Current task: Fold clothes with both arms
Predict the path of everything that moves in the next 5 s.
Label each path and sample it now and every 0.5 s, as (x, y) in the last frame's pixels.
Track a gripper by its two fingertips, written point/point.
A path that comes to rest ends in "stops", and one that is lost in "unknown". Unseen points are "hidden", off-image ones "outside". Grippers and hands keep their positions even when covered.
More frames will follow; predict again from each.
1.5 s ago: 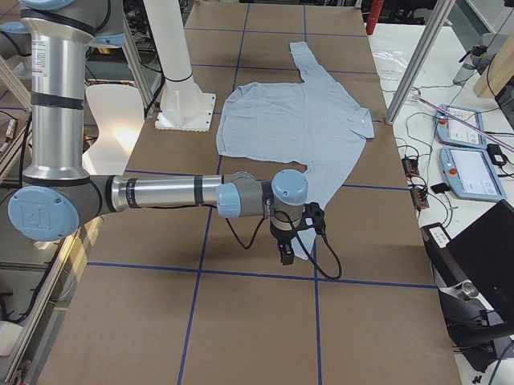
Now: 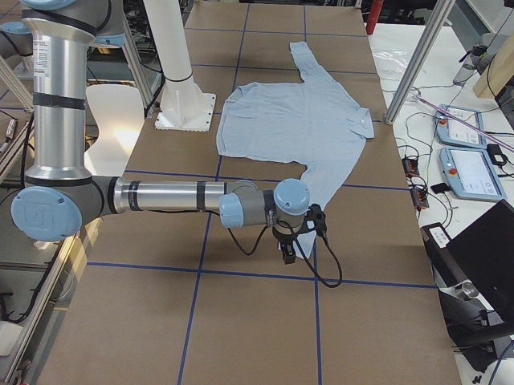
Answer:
robot's right gripper: (280, 231)/(286, 257) (300, 227)/(305, 252) (306, 226)/(310, 248) (312, 239)/(314, 260) (308, 246)/(310, 265) (306, 248)/(307, 266) (304, 249)/(305, 264) (306, 251)/(306, 256) (309, 244)/(309, 245) (311, 210)/(311, 211) (307, 148)/(307, 148)

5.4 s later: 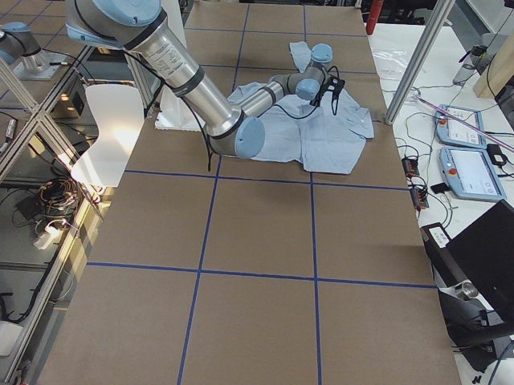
robot's left gripper: outside outside (306, 4)/(301, 11) (306, 22)/(302, 28) (303, 37)/(301, 43) (302, 39)/(300, 45) (301, 40)/(300, 45) (301, 42)/(300, 46) (303, 45)/(303, 45) (306, 49)/(306, 49) (303, 77)/(303, 77)
robot's right gripper: (317, 107)/(317, 107) (315, 91)/(315, 91) (311, 87)/(309, 91) (312, 73)/(305, 86) (312, 76)/(304, 91) (312, 82)/(304, 97) (311, 83)/(304, 99) (311, 84)/(304, 99) (311, 85)/(303, 101) (310, 103)/(303, 119) (308, 135)/(304, 152)

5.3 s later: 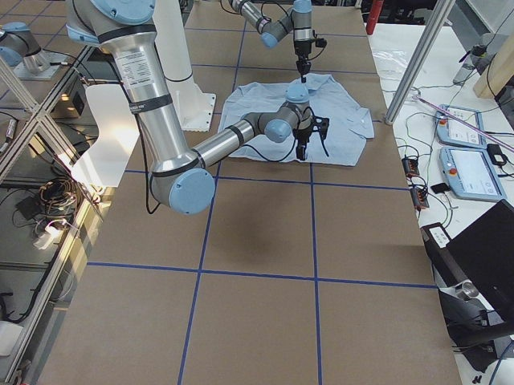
robot's left gripper: (304, 91)/(304, 91) (301, 110)/(301, 110) (296, 110)/(299, 111) (277, 80)/(284, 81) (273, 68)/(280, 68) (274, 68)/(281, 68) (275, 69)/(281, 69) (275, 69)/(281, 69) (275, 69)/(281, 69) (264, 71)/(269, 73) (249, 71)/(253, 77)
robot's right gripper: (305, 150)/(301, 167) (302, 166)/(299, 182) (299, 163)/(296, 179) (270, 140)/(263, 156) (238, 139)/(227, 153) (229, 148)/(219, 159) (227, 151)/(222, 157) (227, 151)/(223, 155) (224, 152)/(223, 154) (222, 150)/(222, 150) (222, 149)/(222, 149)

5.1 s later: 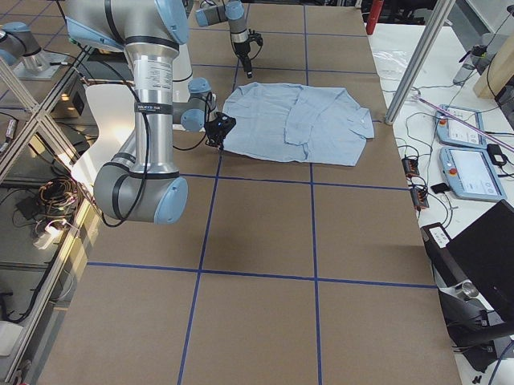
robot's left gripper: (246, 72)/(250, 78) (240, 76)/(243, 84) (242, 81)/(244, 89) (245, 83)/(247, 91) (246, 86)/(248, 93) (248, 88)/(248, 88) (248, 86)/(248, 86) (247, 85)/(248, 89) (246, 85)/(247, 91) stops

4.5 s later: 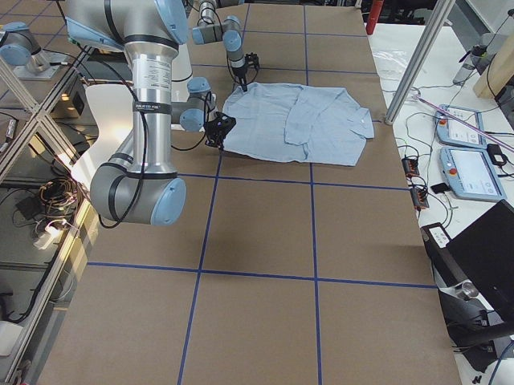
robot's left gripper: (244, 86)/(245, 91) (243, 86)/(244, 92) (243, 86)/(244, 91) (244, 88)/(244, 88) (245, 82)/(245, 82) (242, 81)/(242, 81) (238, 79)/(238, 79) (236, 74)/(237, 81) (233, 75)/(234, 82) (233, 80)/(233, 87) (234, 81)/(234, 88)

